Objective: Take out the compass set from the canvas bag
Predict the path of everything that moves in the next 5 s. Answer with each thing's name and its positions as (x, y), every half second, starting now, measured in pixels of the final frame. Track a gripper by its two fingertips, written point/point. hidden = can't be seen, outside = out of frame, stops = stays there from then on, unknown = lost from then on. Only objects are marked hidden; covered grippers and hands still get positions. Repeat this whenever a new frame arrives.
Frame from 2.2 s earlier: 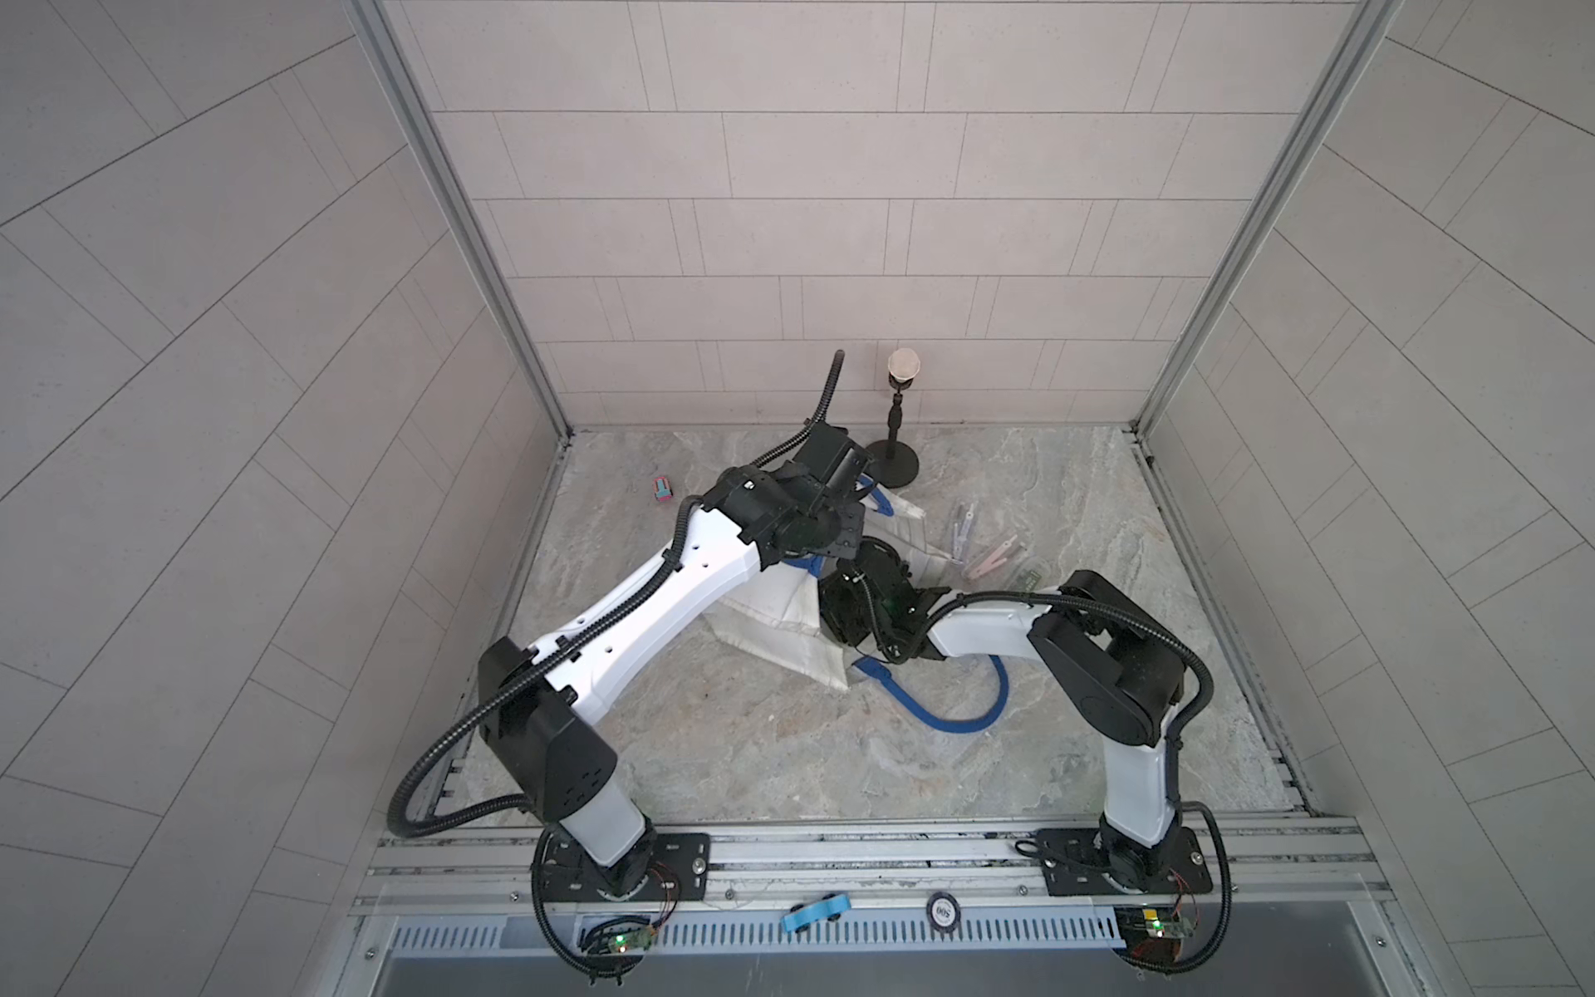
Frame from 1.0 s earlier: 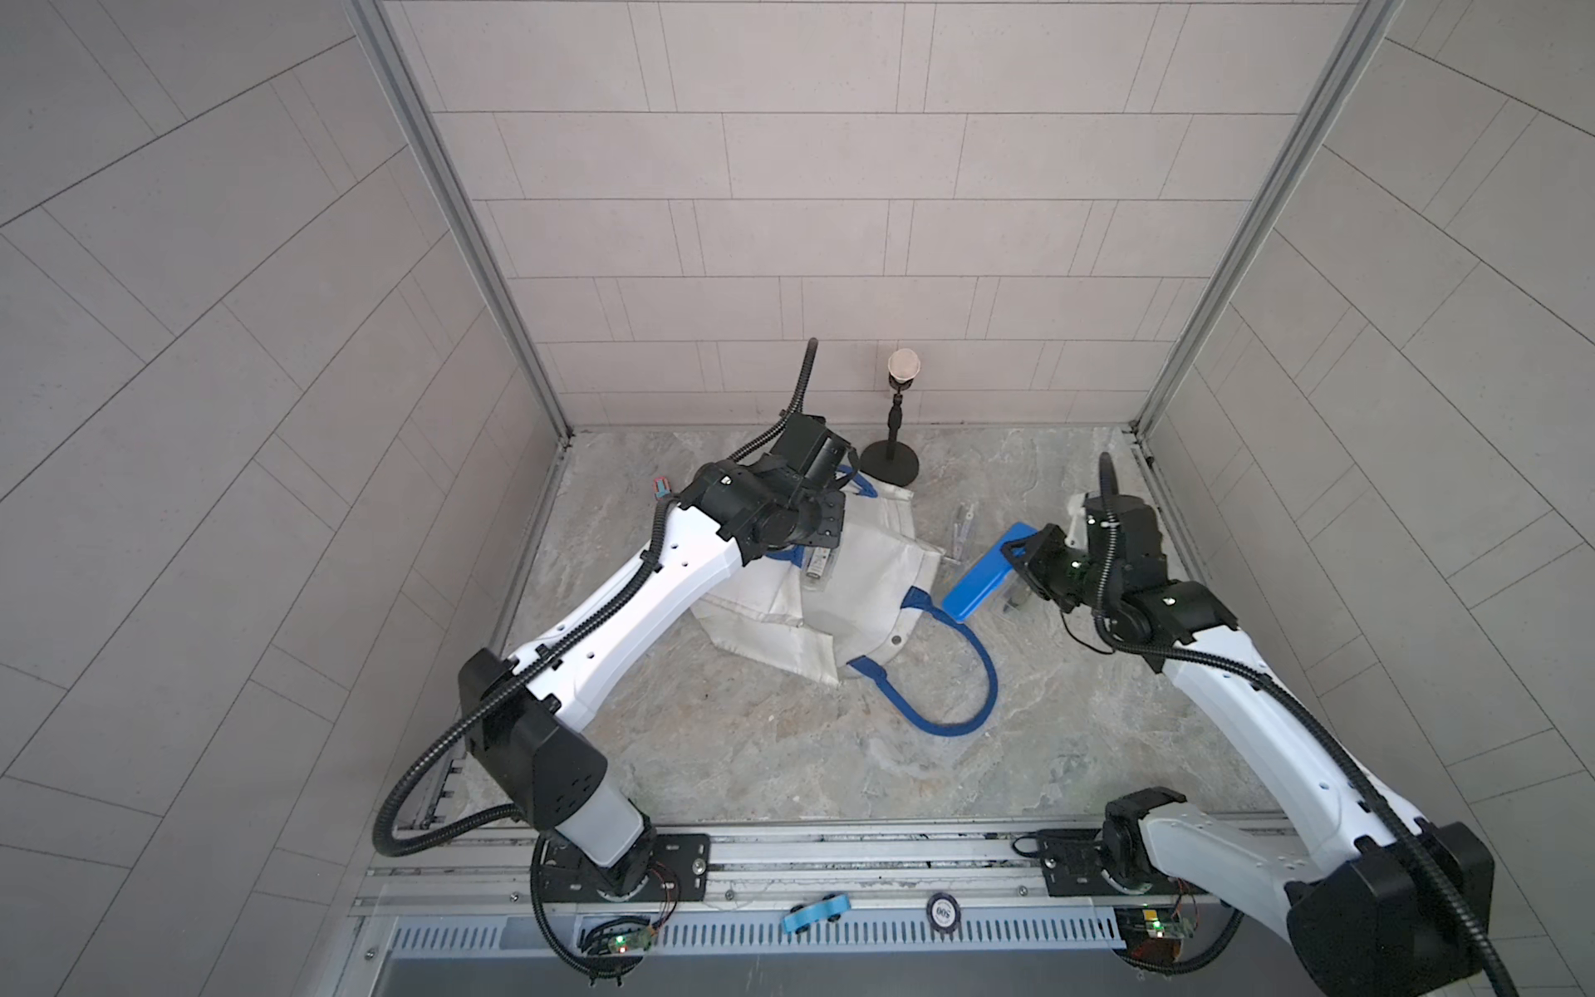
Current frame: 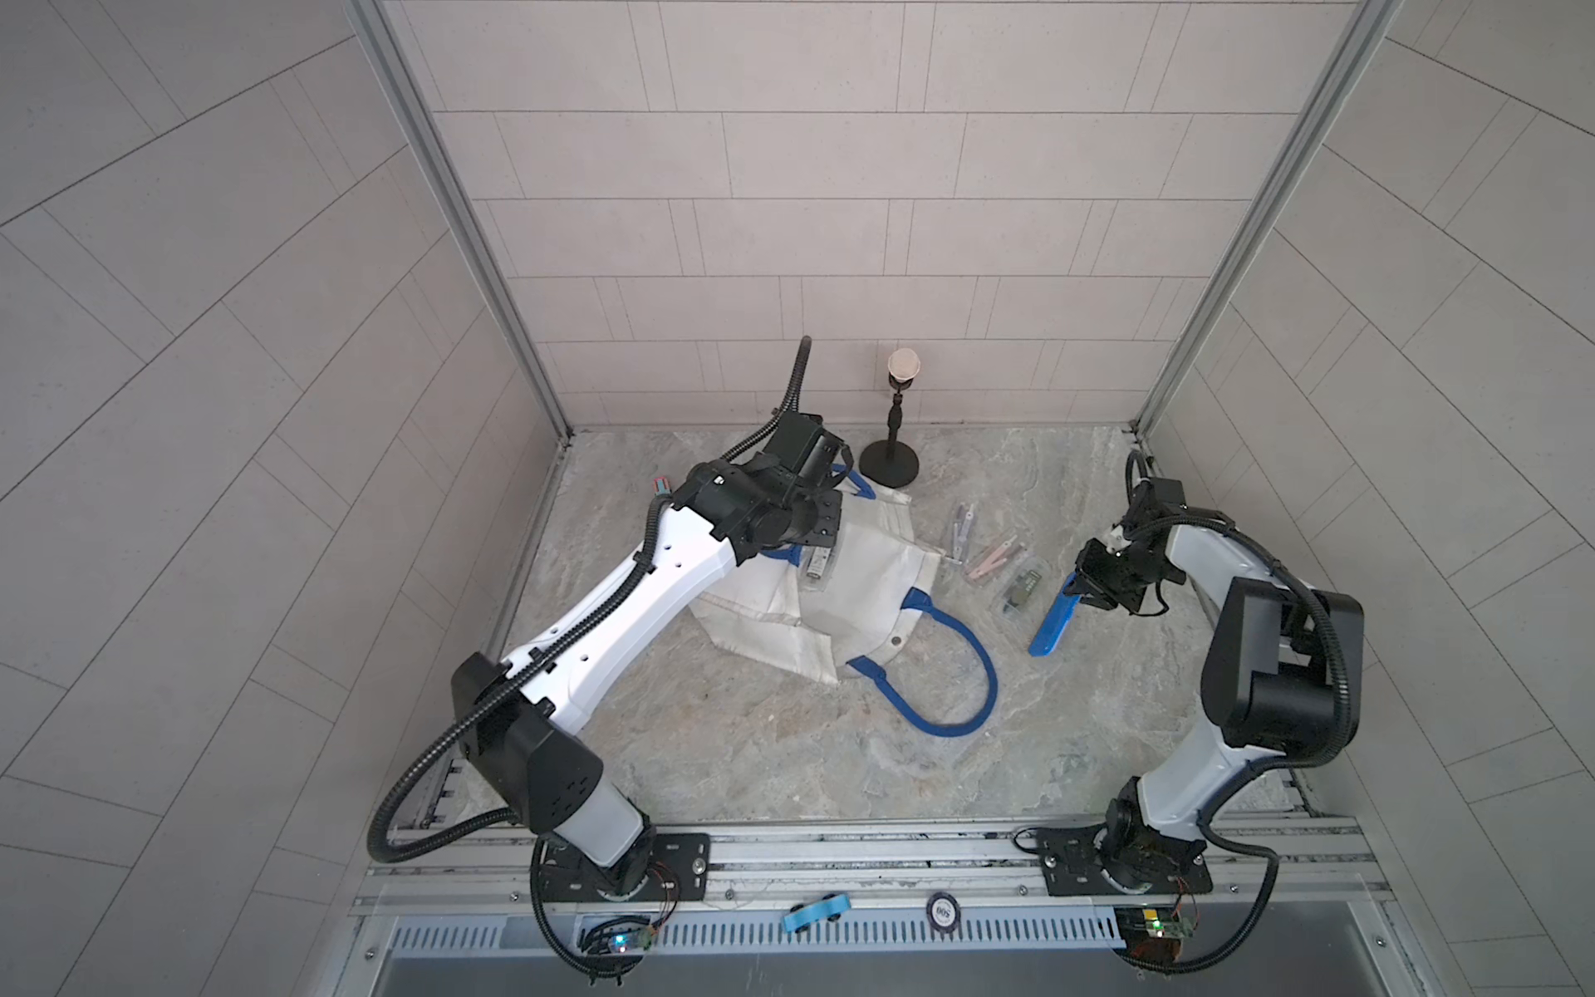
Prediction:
white canvas bag with blue handles: (817, 588) (817, 589) (815, 590) (797, 591) (803, 589) (814, 581) (812, 583) (805, 581) (797, 576) stops
right gripper: (1074, 598)/(1064, 588) (997, 608)/(997, 591) (856, 604)/(872, 578) (797, 563)/(817, 541) (796, 567)/(814, 544) (805, 580)/(820, 555) (820, 576)/(835, 553) (800, 561)/(817, 541) (795, 546)/(810, 528) (778, 553)/(785, 541) (862, 553)/(865, 540)

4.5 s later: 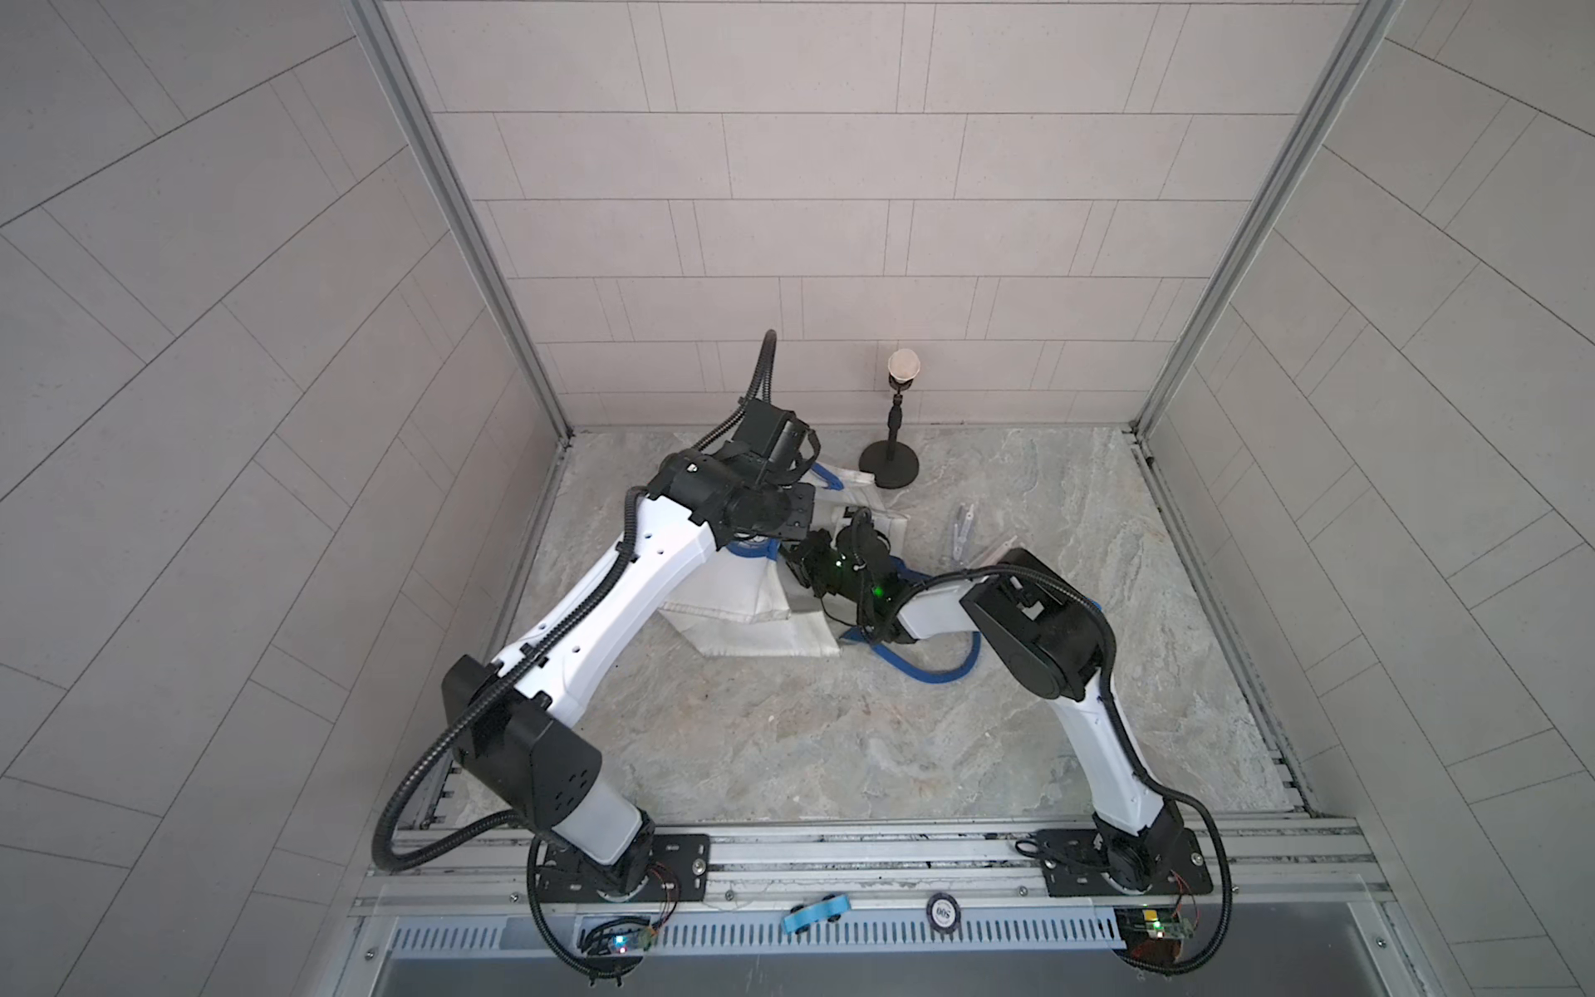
clear compass case with white label: hidden hidden (982, 521) (1018, 502) stops
right gripper: (778, 553)/(785, 541) (862, 553)/(865, 540) (946, 553)/(945, 539) (1013, 523)/(1009, 512) (1016, 505)/(1009, 495) (994, 489)/(1009, 478) (870, 571)/(882, 596) (797, 578)/(811, 569) (772, 575)/(788, 553) (780, 565)/(798, 545) (788, 555)/(808, 537)

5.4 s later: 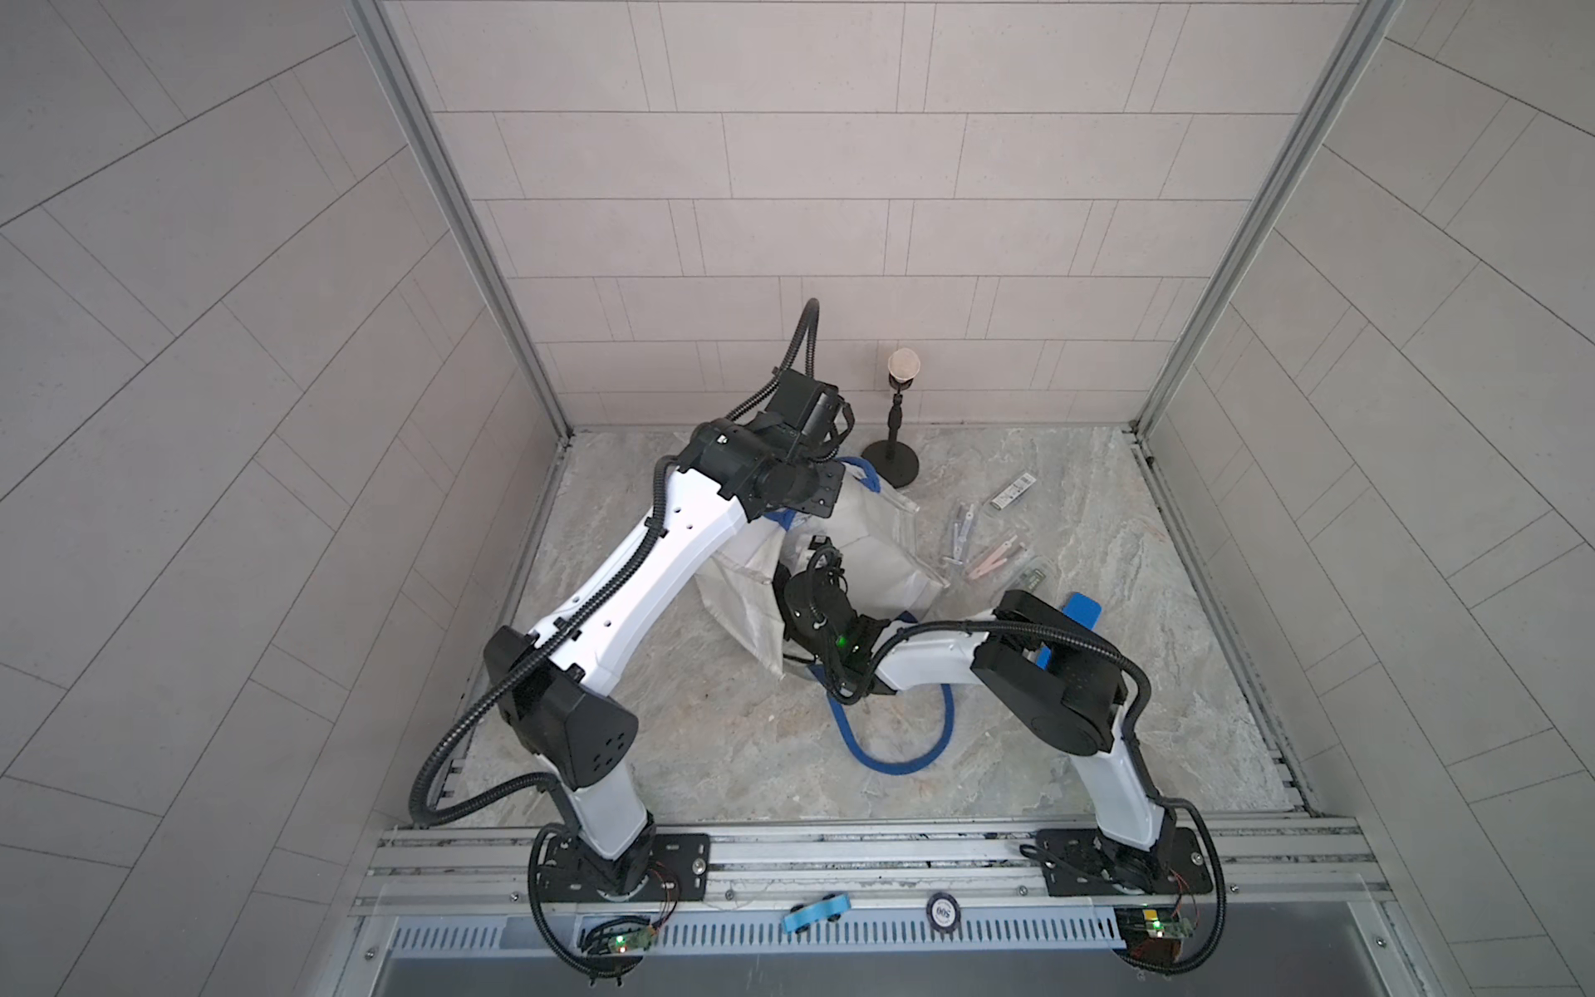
clear case with pink compass: hidden hidden hidden hidden hidden hidden hidden hidden (802, 596) (858, 568) (928, 533)
left gripper: (795, 511)/(805, 508) (778, 548)/(788, 546) (769, 570)/(779, 568) (774, 569)/(784, 566) stops
right gripper: (773, 581)/(795, 558) (783, 578)/(806, 555) (785, 580)/(807, 558) (778, 589)/(797, 569) (787, 594)/(804, 574) (771, 597)/(785, 577) (765, 593)/(776, 578) (769, 593)/(777, 580) (804, 587)/(809, 575) (867, 552)/(867, 540) (934, 510)/(928, 499)

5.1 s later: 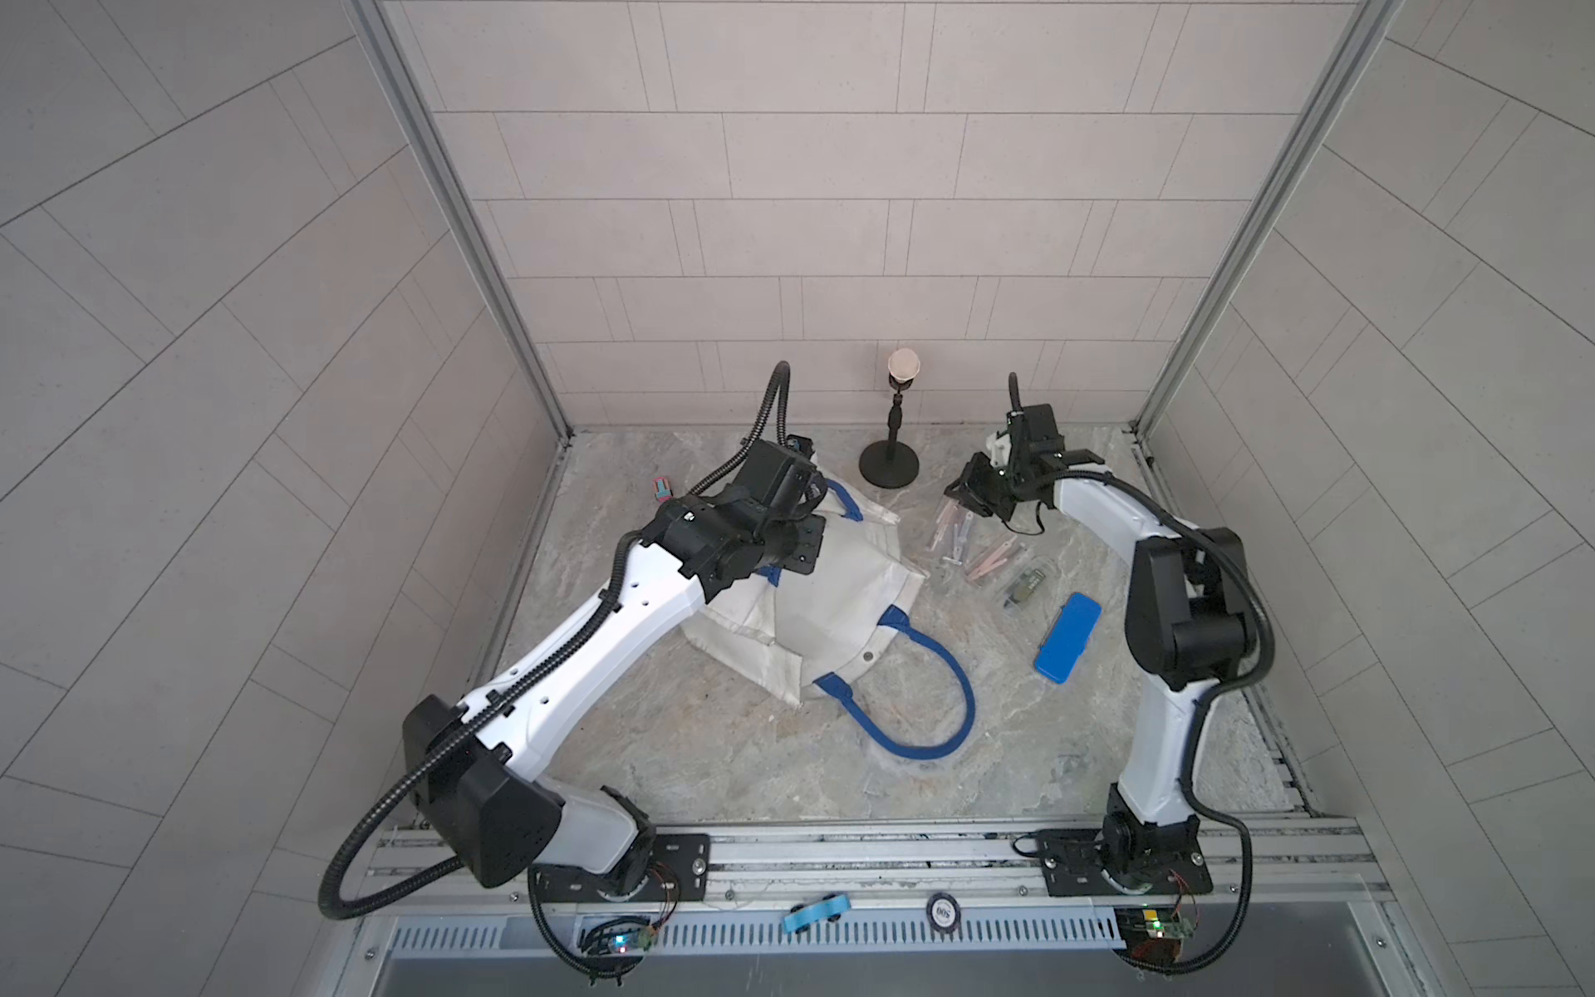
clear case with pink compass: (947, 523) (912, 536) stops
right gripper: (952, 498)/(945, 489) (919, 516)/(911, 503) (951, 485)/(971, 463) (934, 542)/(959, 564) (852, 595)/(873, 616) (801, 602)/(818, 623) (790, 595)/(805, 618) (821, 597)/(835, 623) (788, 585)/(790, 612) (783, 571)/(773, 596) (775, 563)/(763, 586)

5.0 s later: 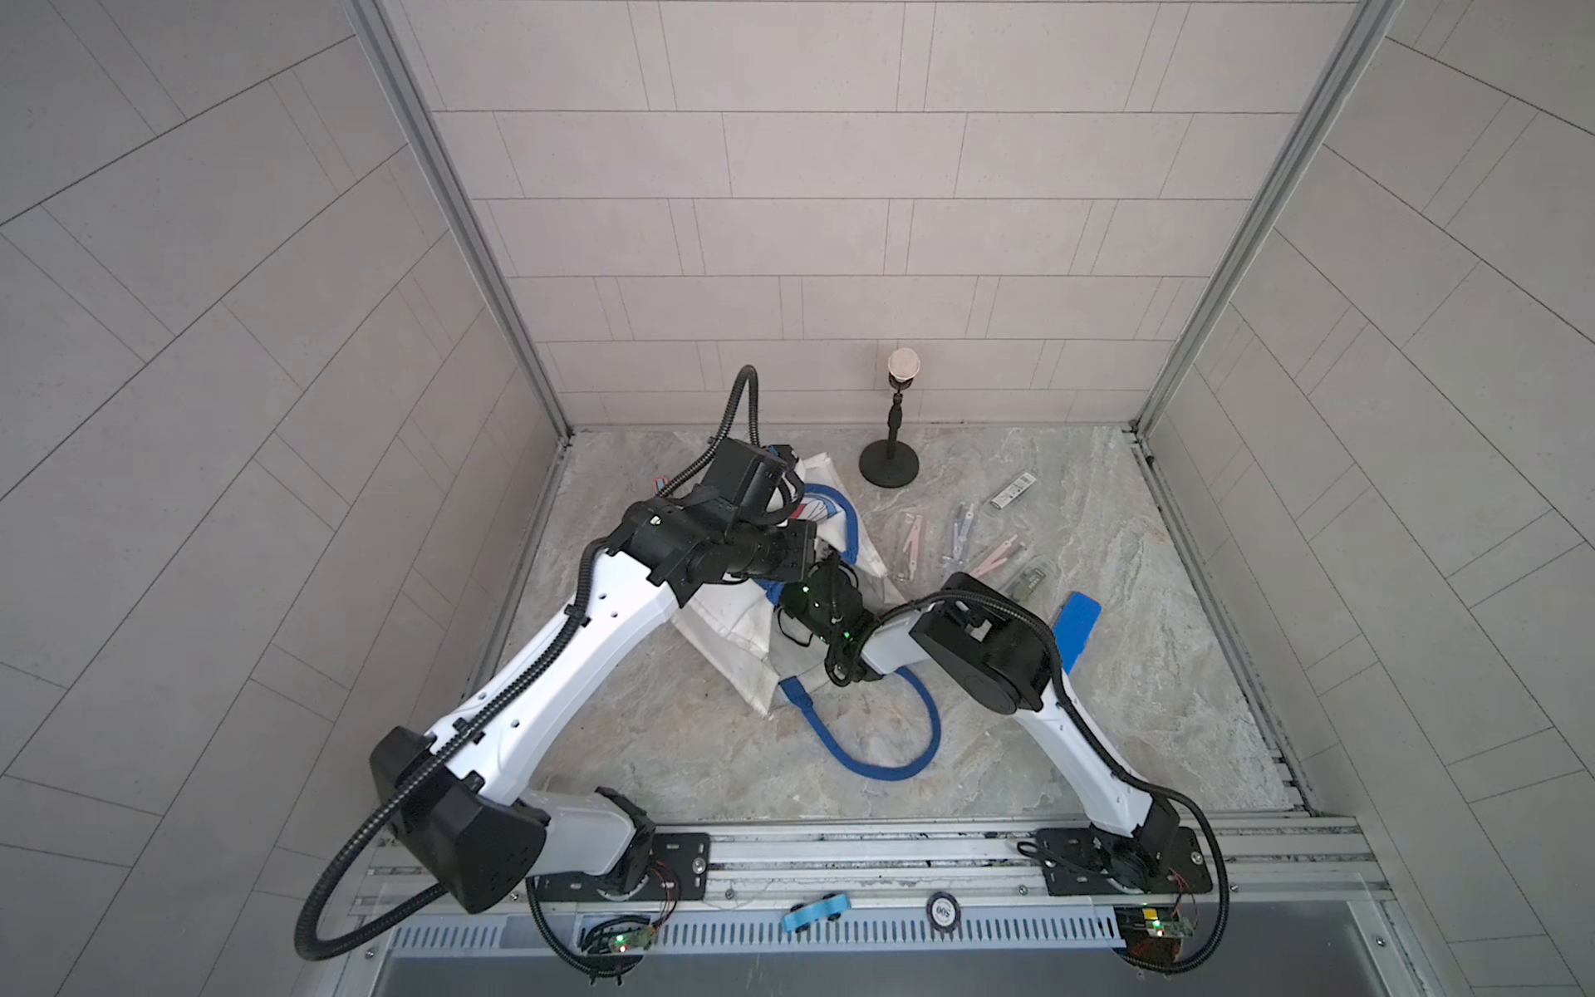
clear case with blue compass: hidden hidden hidden hidden hidden (907, 559) (996, 586) (957, 633) stops
left gripper: (775, 576)/(785, 573) (770, 568)/(780, 566) (768, 560)/(778, 558) (765, 552)/(775, 549) (766, 546)/(776, 543) (767, 542)/(777, 539) (760, 547)/(770, 545) (743, 556)/(753, 554) stops
right gripper: (775, 563)/(763, 586) (773, 571)/(763, 583) (773, 573)/(765, 586) (773, 575)/(767, 588) (826, 558)/(829, 575) (895, 545)/(905, 564) (985, 578)/(995, 590) (943, 621)/(957, 632) (951, 588)/(972, 607) (810, 607)/(830, 627) (755, 580)/(760, 607)

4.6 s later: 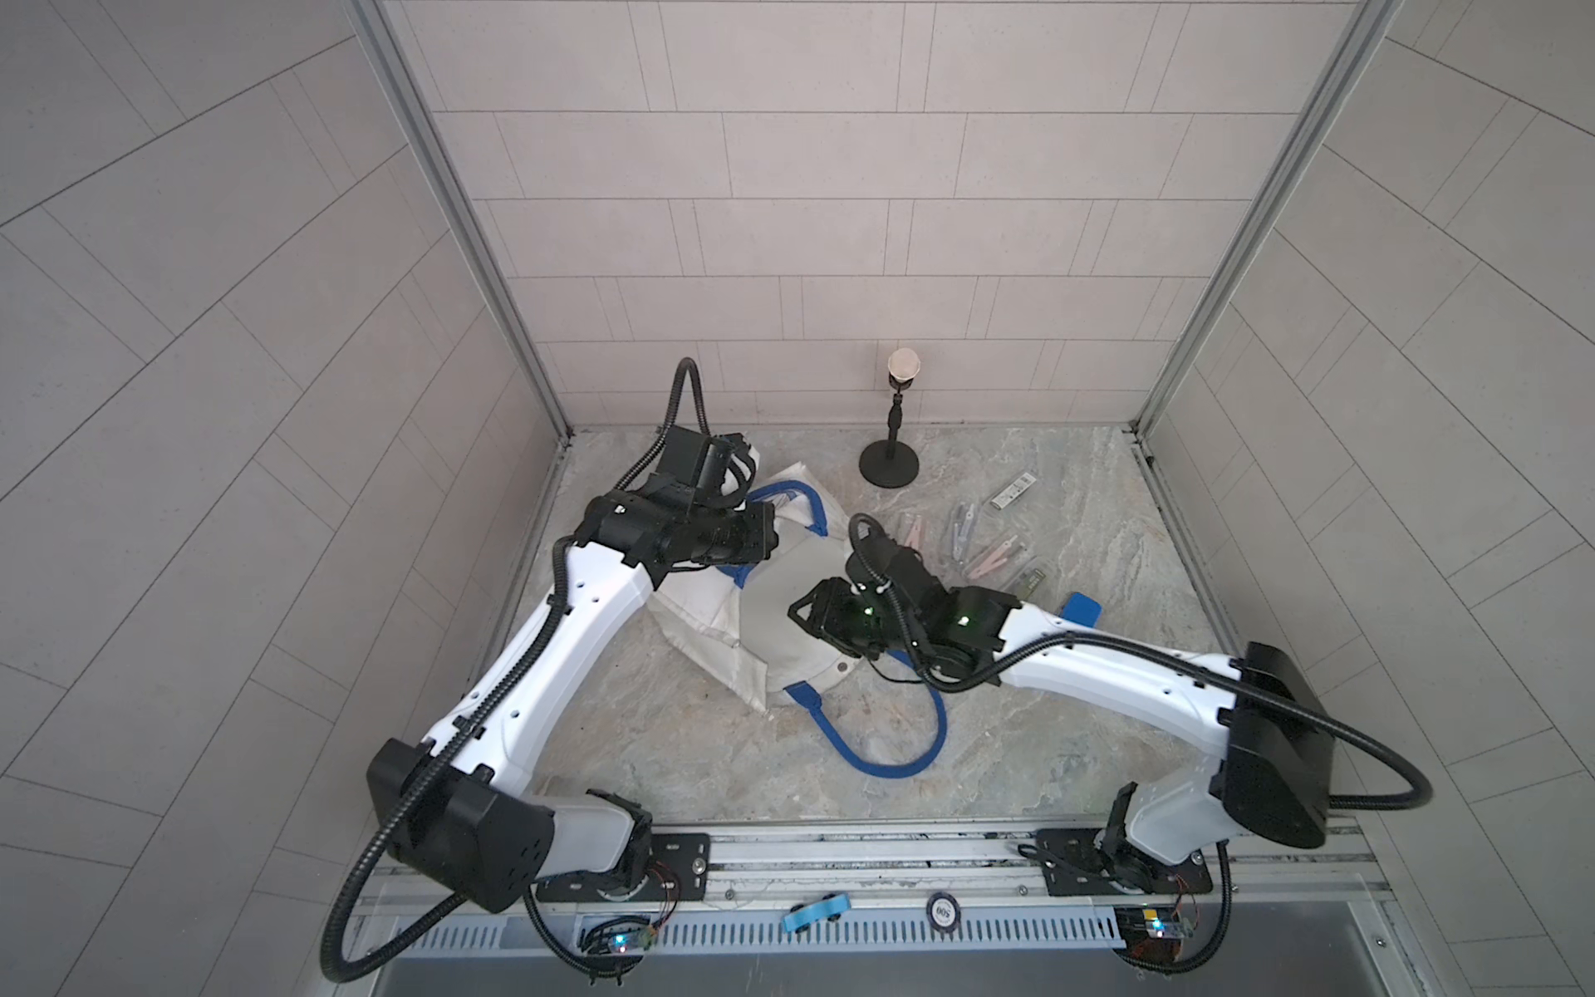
white canvas bag with blue handles: (778, 591) (773, 596) (775, 586) (767, 577) (763, 569) (760, 575) (758, 582) (745, 571) (735, 571) stops
left gripper: (743, 558)/(753, 556) (743, 556)/(753, 553) (743, 566)/(753, 563) (736, 568)/(746, 565) (735, 568)/(745, 566) (735, 558)/(745, 555) (735, 546)/(745, 543) (724, 534)/(734, 531) (719, 531)/(729, 528) (725, 527)/(735, 524) (738, 516)/(748, 513)
right gripper: (788, 611)/(807, 631) (750, 576)/(753, 603) (740, 561)/(733, 586) (736, 557)/(726, 580) (733, 554)/(725, 570) (735, 559)/(728, 574) (737, 565)/(732, 580) (741, 555)/(746, 576) (746, 554)/(764, 576) (749, 571)/(768, 590) (783, 604)/(799, 626)

